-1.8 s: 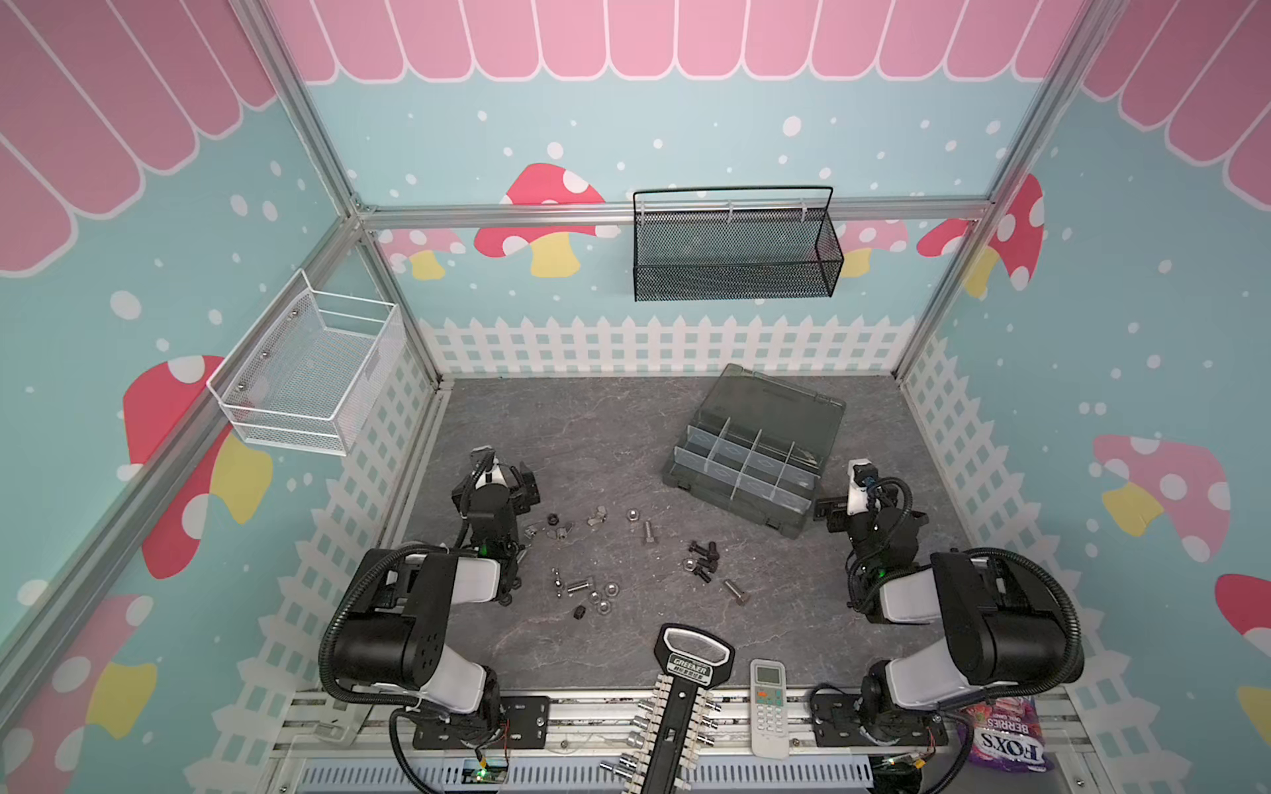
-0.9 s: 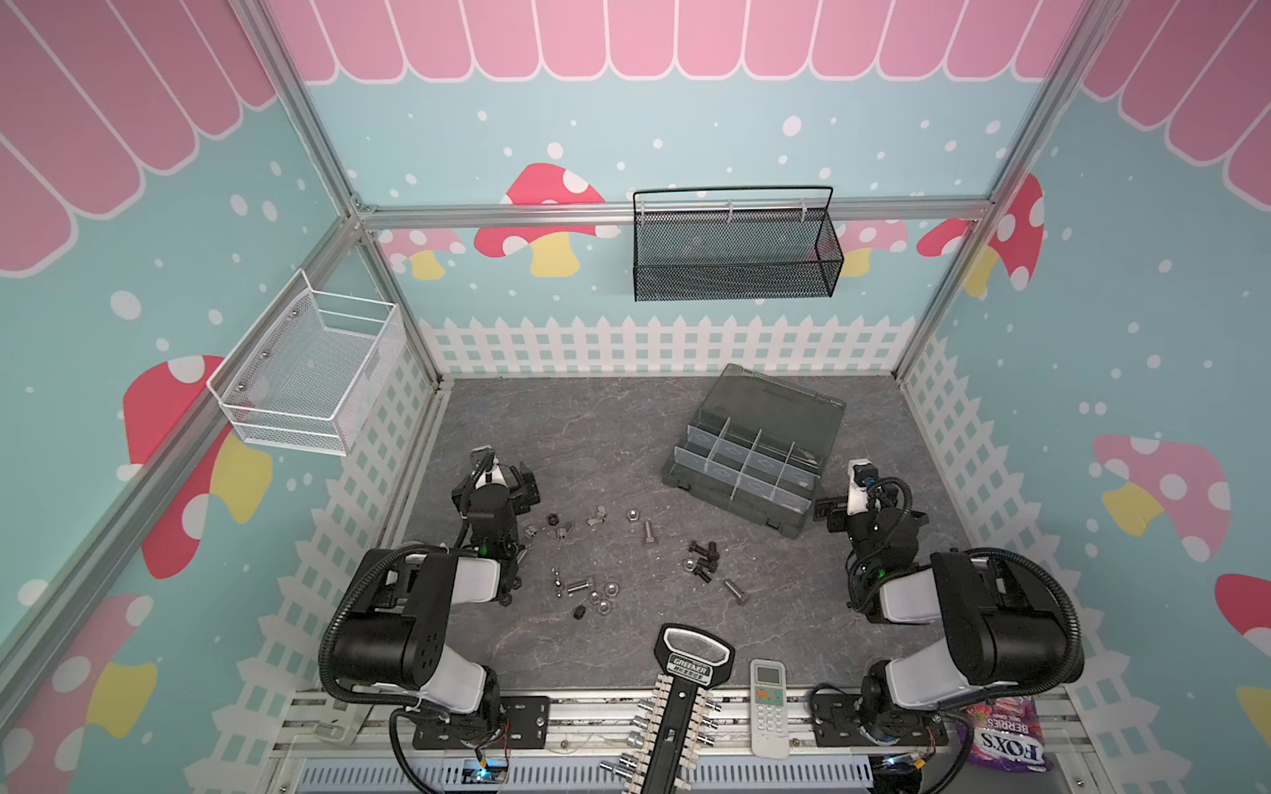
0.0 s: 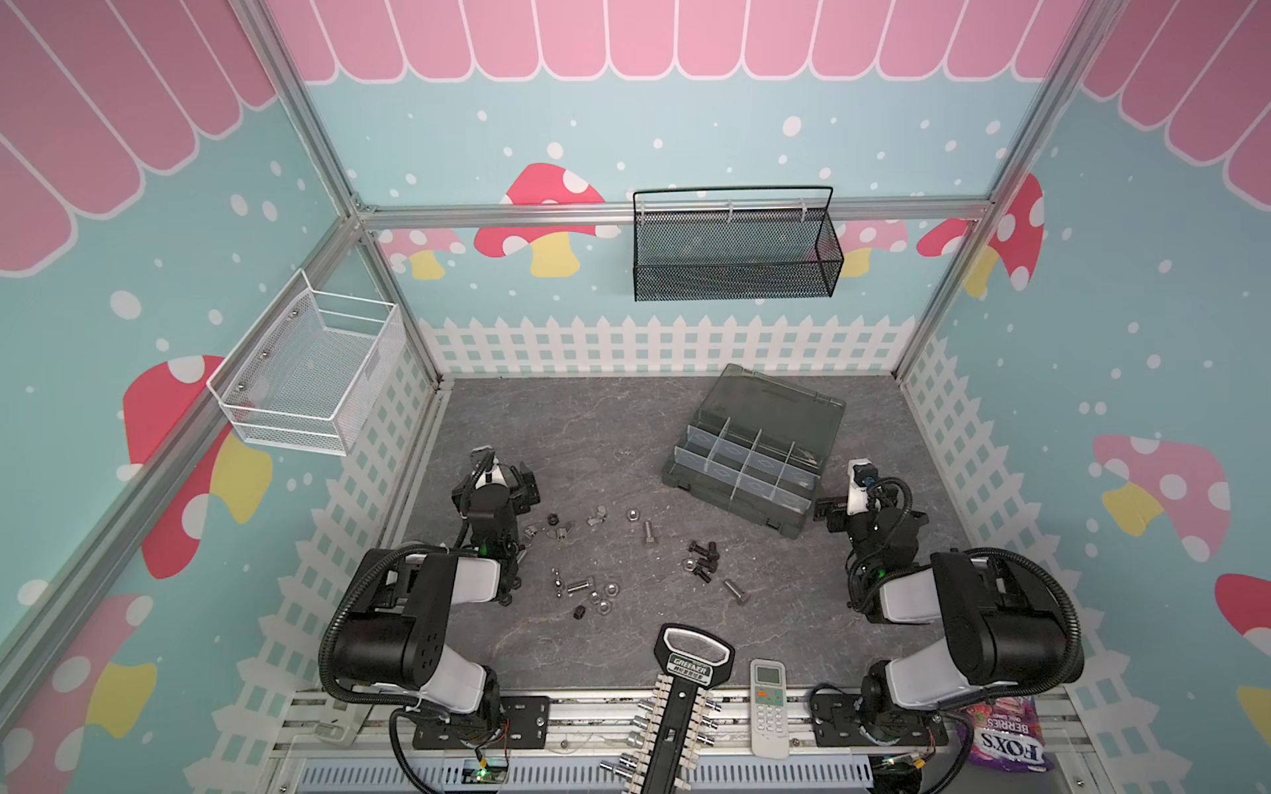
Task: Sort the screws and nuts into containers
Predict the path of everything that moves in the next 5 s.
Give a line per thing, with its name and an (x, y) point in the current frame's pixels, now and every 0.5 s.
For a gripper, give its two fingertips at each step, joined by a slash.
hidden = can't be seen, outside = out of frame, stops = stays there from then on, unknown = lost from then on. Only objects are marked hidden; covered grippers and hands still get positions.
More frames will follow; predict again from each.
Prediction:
robot's left gripper: (472, 476)/(522, 465) (472, 476)/(522, 465) (465, 468)/(516, 456) (474, 468)/(524, 450) (517, 500)/(564, 484) stops
robot's right gripper: (817, 479)/(867, 474) (817, 479)/(867, 474) (838, 464)/(892, 466) (809, 470)/(860, 475) (747, 552)/(796, 548) (732, 595)/(763, 586) (729, 591)/(747, 583) (729, 593)/(737, 589) (722, 576)/(728, 573) (743, 532)/(750, 530) (775, 505)/(782, 503)

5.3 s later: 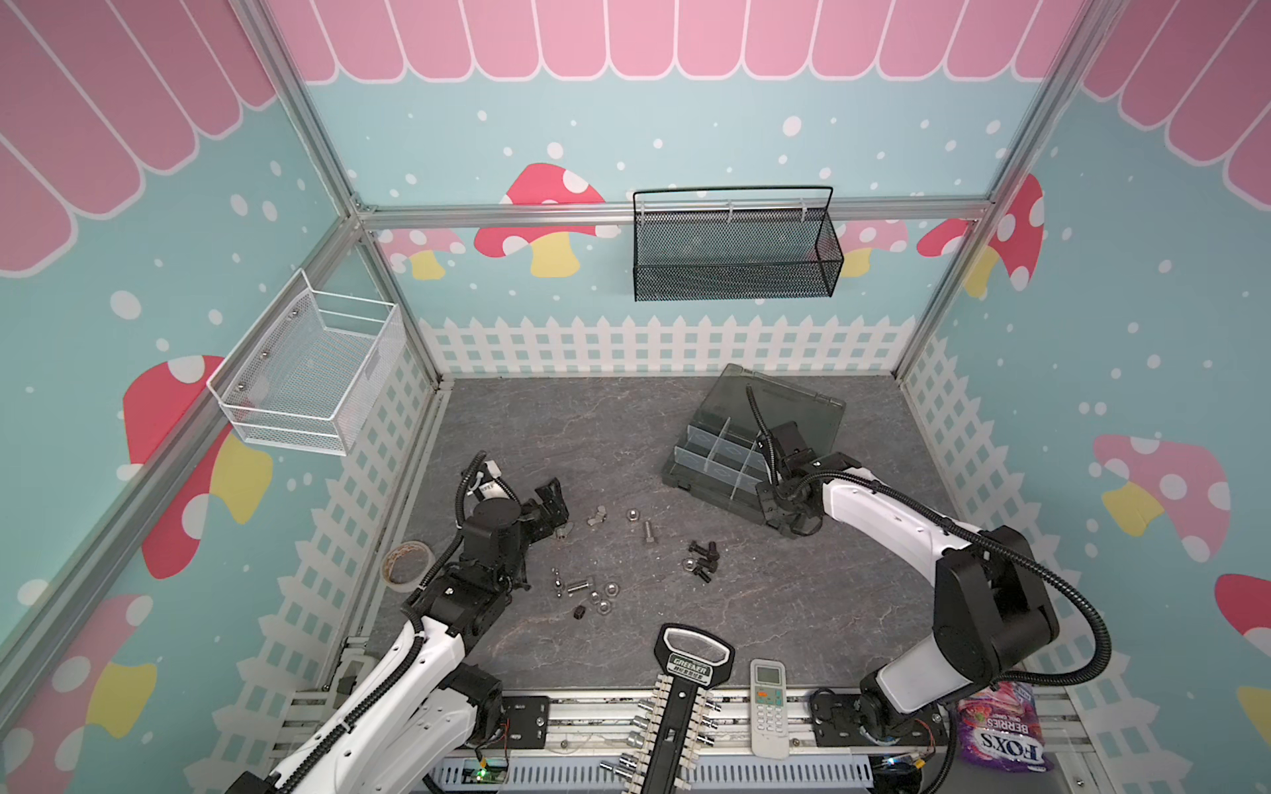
robot's left gripper: (510, 502)/(556, 482) (510, 502)/(556, 482) (511, 504)/(555, 482) (510, 505)/(555, 483) (493, 526)/(536, 496) (485, 535)/(526, 501) stops
robot's right gripper: (776, 500)/(783, 499) (776, 501)/(783, 499) (756, 507)/(762, 504) (748, 509)/(766, 502) (682, 495)/(702, 488) (644, 533)/(664, 525) (642, 533)/(657, 527) (645, 531)/(651, 528) (665, 513)/(671, 510) (729, 490)/(736, 487) (758, 494)/(765, 492)

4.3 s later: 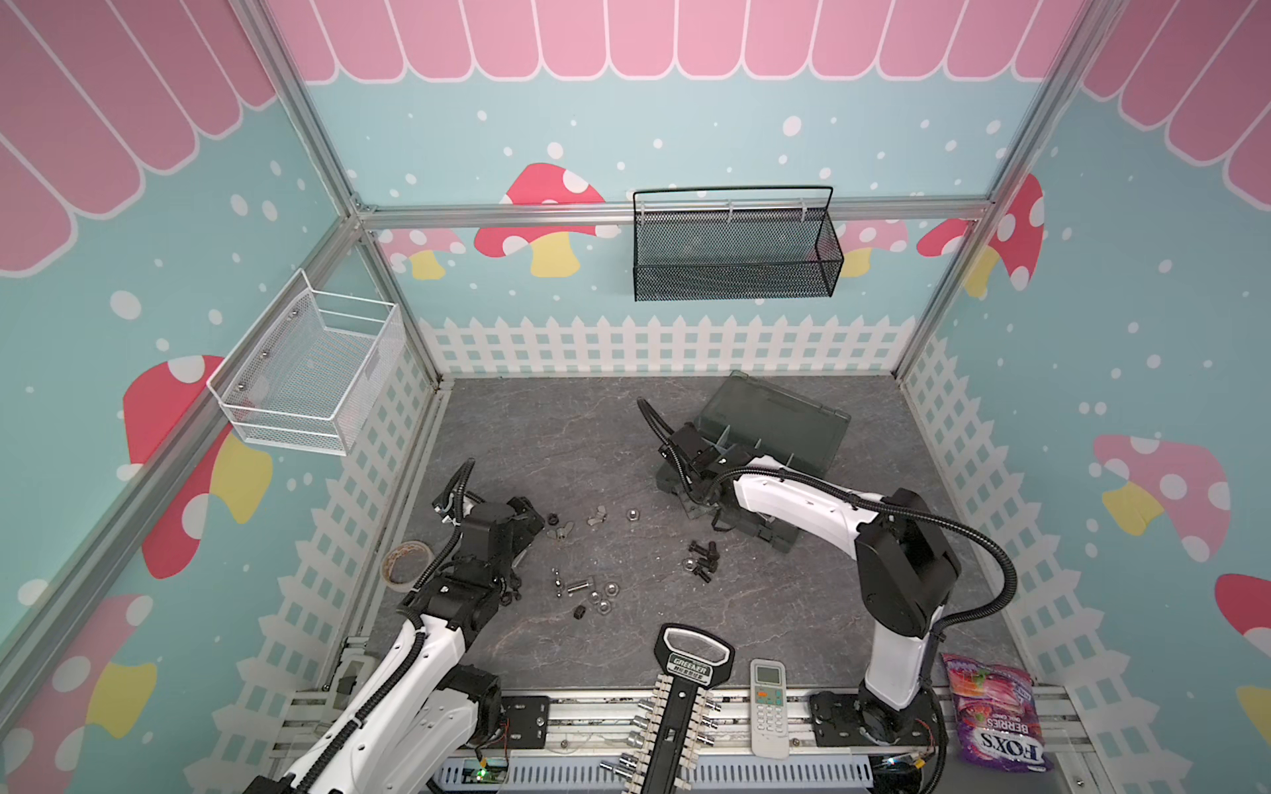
robot's left gripper: (487, 537)/(525, 501) (488, 538)/(526, 502) (488, 538)/(525, 502) (488, 539)/(526, 502) (490, 538)/(526, 501) (490, 542)/(526, 506) (464, 550)/(499, 509) stops
robot's right gripper: (702, 494)/(708, 491) (759, 495)/(766, 493) (753, 494)/(760, 491) (743, 499)/(758, 494) (730, 492)/(748, 486) (662, 503)/(680, 493) (593, 560)/(609, 542) (576, 588)/(593, 562) (576, 588)/(592, 562) (575, 579)/(587, 563) (587, 575)/(591, 570)

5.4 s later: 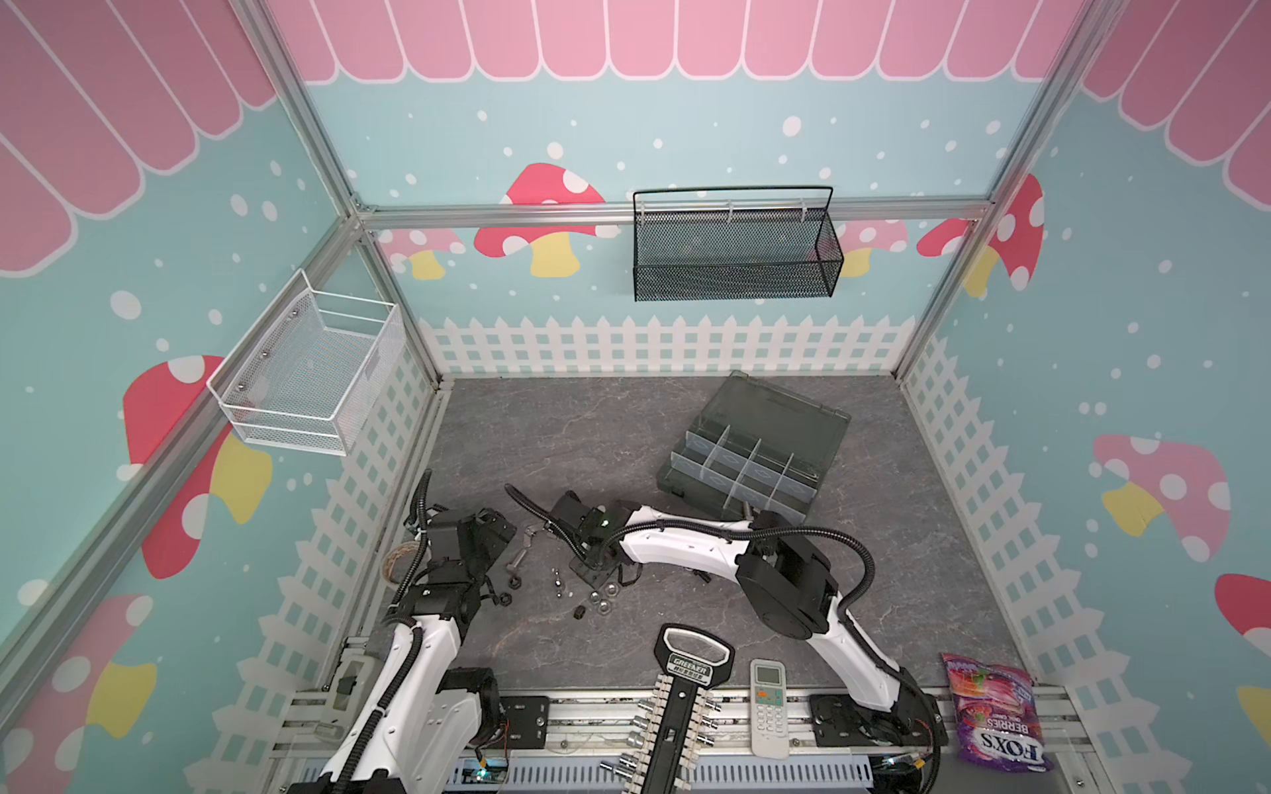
robot's left gripper: (466, 557)/(498, 516) (466, 557)/(498, 516) (466, 557)/(498, 516) (466, 557)/(498, 516) (466, 556)/(498, 515) (466, 557)/(498, 516) (476, 541)/(510, 504) (498, 542)/(534, 518) (498, 558)/(533, 542) (500, 565)/(530, 552) (499, 571)/(526, 558)
robot's right gripper: (595, 563)/(599, 558) (625, 530)/(630, 526) (698, 502)/(704, 499) (749, 502)/(755, 499) (761, 505)/(767, 503) (769, 520)/(779, 516) (766, 515)/(783, 509) (776, 478)/(803, 474) (789, 469)/(848, 470) (801, 463)/(861, 469) (804, 461)/(864, 469)

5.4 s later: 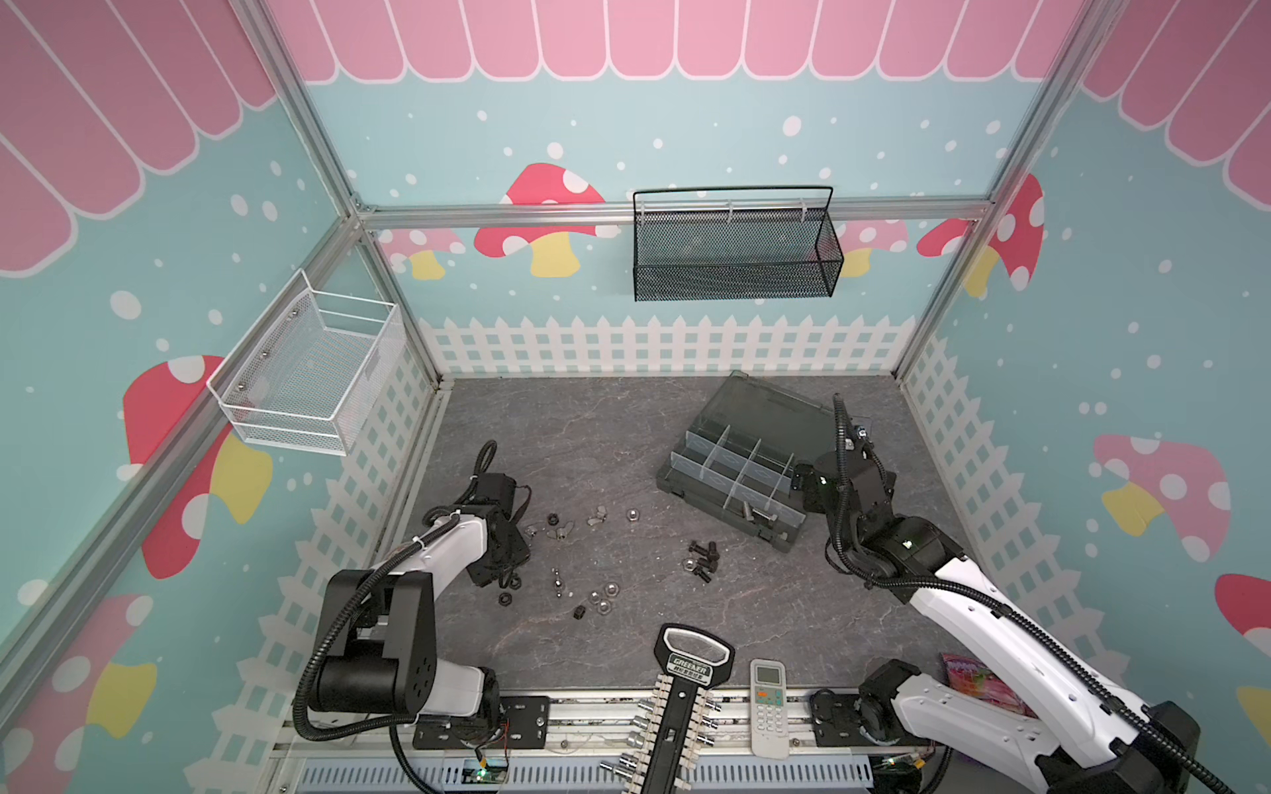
robot's left gripper: (491, 573)/(515, 559) (495, 568)/(509, 559) (500, 563)/(506, 559) (509, 539)/(513, 535) (578, 518)/(582, 515) (681, 487)/(685, 485) (731, 497)/(735, 496) (748, 494)/(752, 493) (749, 491)/(754, 489) (745, 491)/(756, 487) (721, 475)/(740, 469)

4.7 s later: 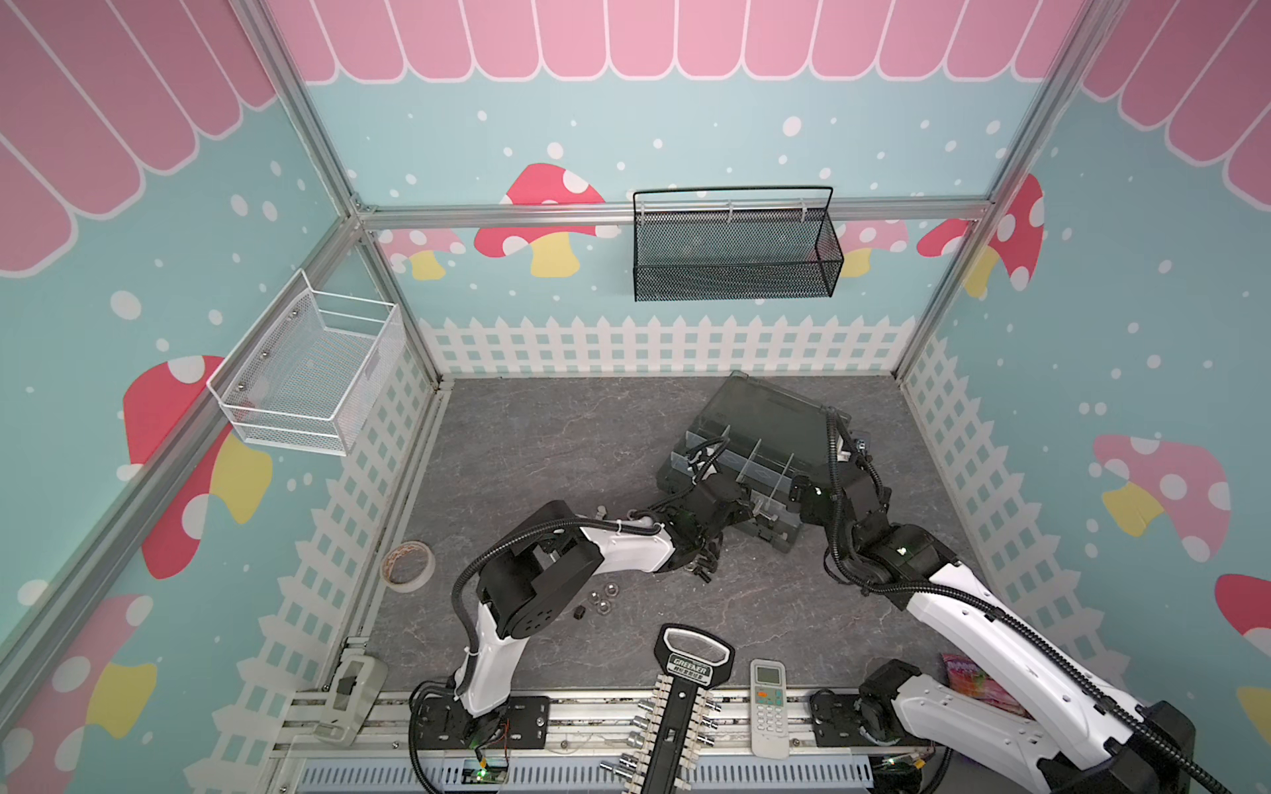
robot's left gripper: (739, 491)/(751, 487) (695, 474)/(727, 464) (605, 483)/(652, 463) (551, 499)/(597, 474) (543, 504)/(588, 477) (542, 507)/(587, 481) (537, 512)/(582, 485) (528, 523)/(572, 494) (511, 541)/(549, 506) (499, 553)/(534, 515) (498, 555)/(533, 517)
robot's right gripper: (801, 474)/(858, 484) (784, 480)/(832, 485) (749, 502)/(789, 505) (734, 515)/(774, 519) (723, 500)/(762, 503) (711, 495)/(745, 496) (705, 491)/(735, 490) (696, 505)/(724, 501) (648, 519)/(674, 509) (605, 522)/(632, 508) (589, 512)/(618, 499)

